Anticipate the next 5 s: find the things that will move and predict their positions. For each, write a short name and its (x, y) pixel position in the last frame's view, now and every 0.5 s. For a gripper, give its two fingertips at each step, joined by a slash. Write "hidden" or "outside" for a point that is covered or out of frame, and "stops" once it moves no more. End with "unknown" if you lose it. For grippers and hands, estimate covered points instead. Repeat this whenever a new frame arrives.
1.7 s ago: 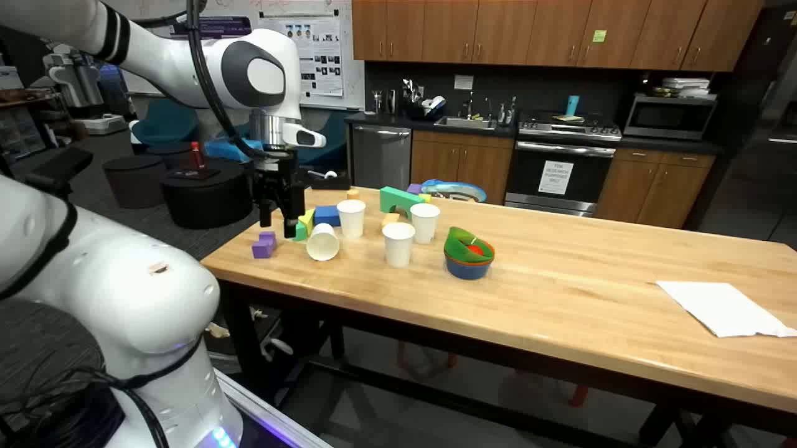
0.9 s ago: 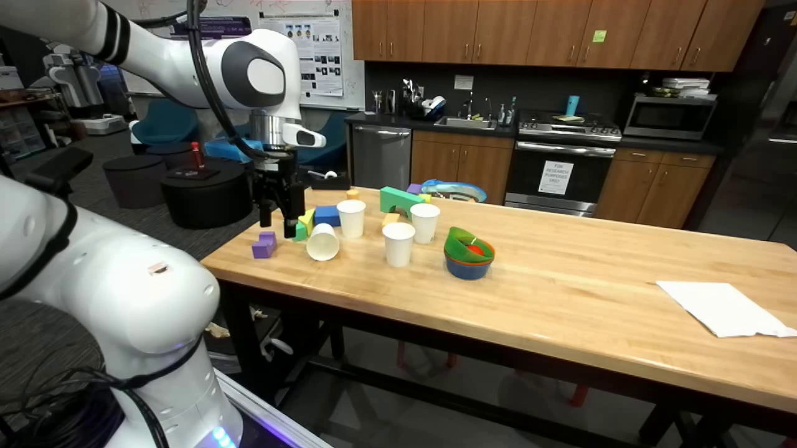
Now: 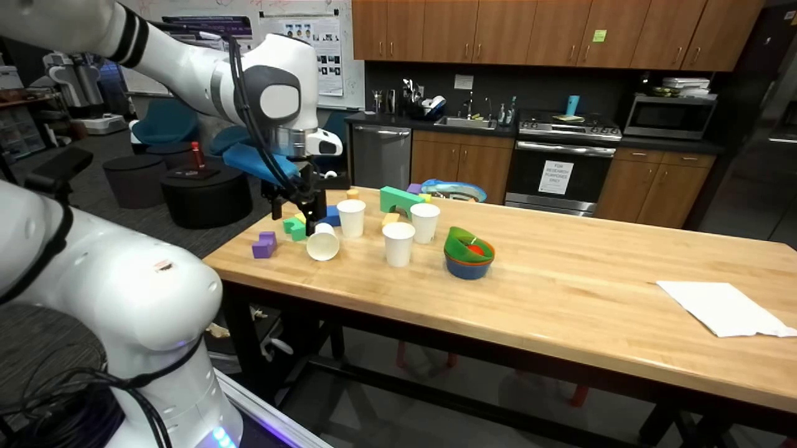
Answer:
gripper: (309, 235)/(279, 221) (326, 239)/(291, 223) (324, 238)/(289, 221) (320, 223)/(290, 201) (322, 227)/(298, 201) (323, 234)/(300, 207) (324, 243)/(301, 215) (320, 248)/(298, 221) (317, 246)/(294, 219) (313, 242)/(290, 217) (301, 235)/(290, 224)

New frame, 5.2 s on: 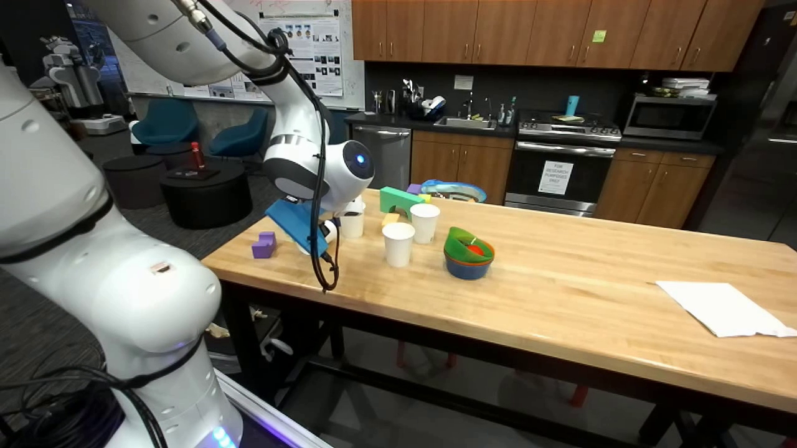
white paper cup: (318, 238) (315, 237) (315, 236) (315, 235) (315, 235) (319, 235) (319, 234) (316, 232) (317, 227) (324, 224) (325, 220)
gripper: (296, 232)/(292, 227) (292, 233)/(288, 229) (302, 239)/(285, 224) (309, 238)/(282, 217) (307, 234)/(281, 213) (320, 228)/(295, 206) (315, 225)/(301, 213) (305, 221)/(304, 220) (310, 219)/(309, 219) stops

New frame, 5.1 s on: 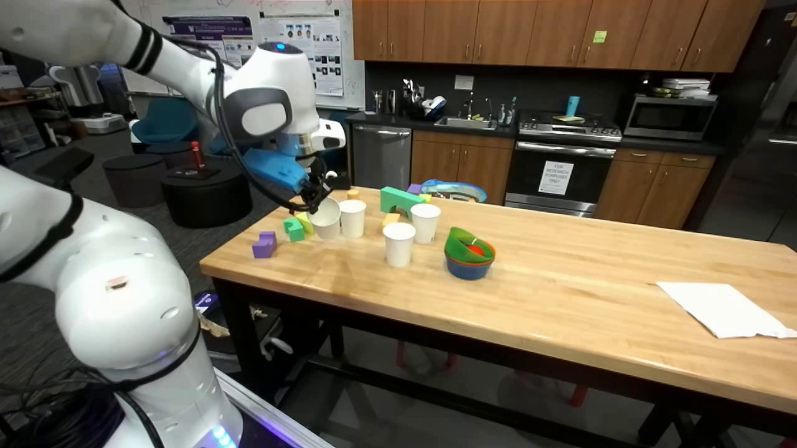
white paper cup: (325, 219) (326, 192) (354, 171) (364, 176) (368, 184) (378, 186) (386, 197) (393, 204) (395, 206) (399, 210) (404, 217)
gripper: (314, 213)/(313, 213) (315, 186)/(314, 186) (341, 169)/(340, 168) (355, 172)/(354, 171) (358, 183)/(357, 182) (365, 177)/(364, 176) (373, 188)/(372, 187) (383, 196)/(382, 196) (385, 199)/(384, 198) (389, 201)/(388, 200) (394, 209)/(393, 208)

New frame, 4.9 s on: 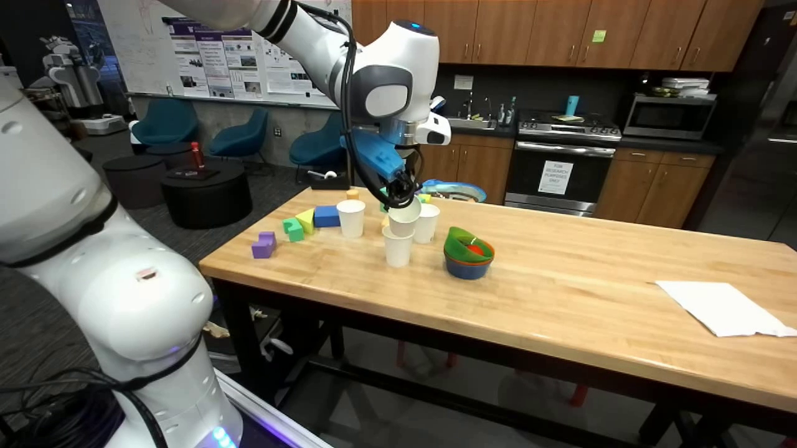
white paper cup: (403, 217) (406, 219) (401, 229) (397, 238) stops
gripper: (393, 207)/(392, 206) (395, 210)/(394, 210) (394, 211)/(392, 210) (399, 217)/(384, 205) (394, 213)/(366, 195) (336, 206)/(303, 193) (316, 219)/(281, 210) (340, 199)/(306, 195) (362, 182)/(330, 182) (365, 185)/(337, 188) (365, 189)/(337, 189)

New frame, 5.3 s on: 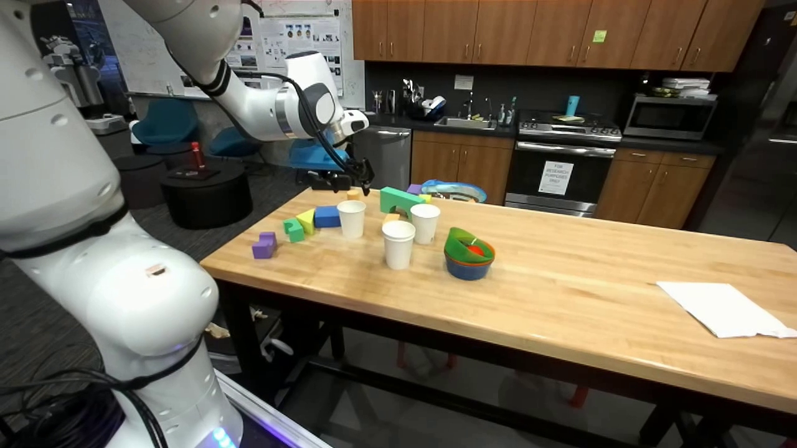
white paper cup: (351, 219) (351, 219) (351, 219) (351, 219) (351, 219) (353, 219) (353, 216) (347, 200) (347, 165) (372, 161) (383, 179)
gripper: (366, 194)/(339, 192) (373, 206)/(346, 200) (373, 213)/(346, 207) (376, 215)/(350, 209) (378, 215)/(355, 210) (373, 216)/(362, 213) (368, 214)/(367, 213) (360, 195)/(359, 195) (357, 154)/(356, 154) (388, 151)/(387, 151) (399, 175)/(397, 174)

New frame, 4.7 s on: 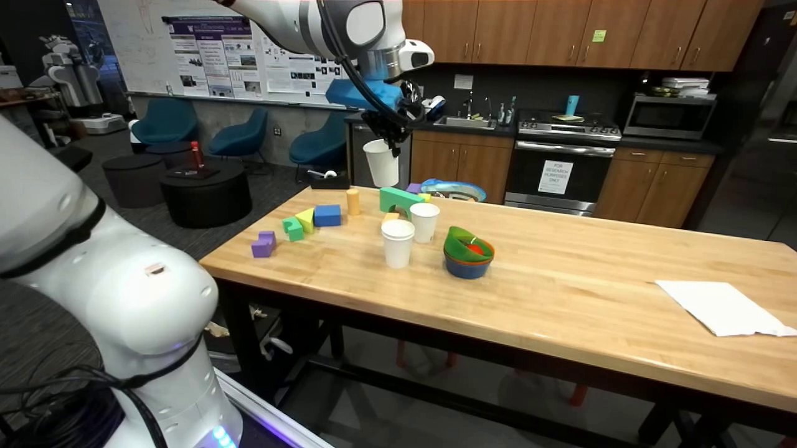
white paper cup: (382, 163) (384, 186) (384, 199) (387, 207) (390, 209) (392, 210) (393, 210) (395, 210) (396, 209) (398, 213) (400, 230)
gripper: (396, 157)/(395, 157) (398, 183)/(397, 182) (400, 199)/(399, 198) (401, 205)/(400, 205) (406, 208)/(404, 207) (406, 209)/(405, 209) (407, 211)/(406, 211) (409, 209)/(408, 208) (411, 207)/(410, 206) (413, 210)/(412, 210) (414, 214)/(413, 213)

